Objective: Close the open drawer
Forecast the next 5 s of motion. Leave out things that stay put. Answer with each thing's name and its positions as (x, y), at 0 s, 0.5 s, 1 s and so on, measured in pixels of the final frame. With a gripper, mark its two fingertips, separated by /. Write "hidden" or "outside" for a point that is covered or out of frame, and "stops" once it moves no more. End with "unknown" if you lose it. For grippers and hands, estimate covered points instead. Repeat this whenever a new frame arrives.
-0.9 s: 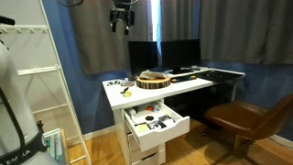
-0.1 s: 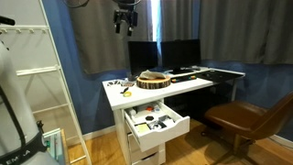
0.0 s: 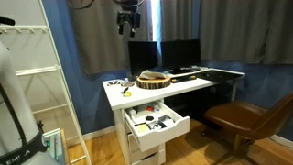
gripper: (133, 37)/(123, 35) (159, 60)/(151, 55) (169, 85)/(167, 77) (168, 97)/(168, 88) (168, 97)/(168, 88) (162, 103)/(163, 96) (176, 113)/(177, 109) (180, 121)/(180, 120) (182, 130)/(182, 130) (180, 128)/(180, 128) (179, 126)/(179, 126)

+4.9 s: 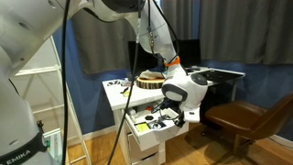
white drawer with stationery: (154, 123) (151, 118) (147, 114) (144, 110) (142, 107) (141, 106) (141, 105) stops
gripper: (180, 127)/(180, 127) (173, 122)/(173, 122) (165, 120)/(165, 120) (158, 117)/(158, 117) (154, 113)/(154, 113) (151, 112)/(151, 111) (150, 111)/(150, 111) (145, 111)/(145, 111) (149, 109)/(149, 109) (159, 101)/(158, 97) (164, 83)/(155, 79)

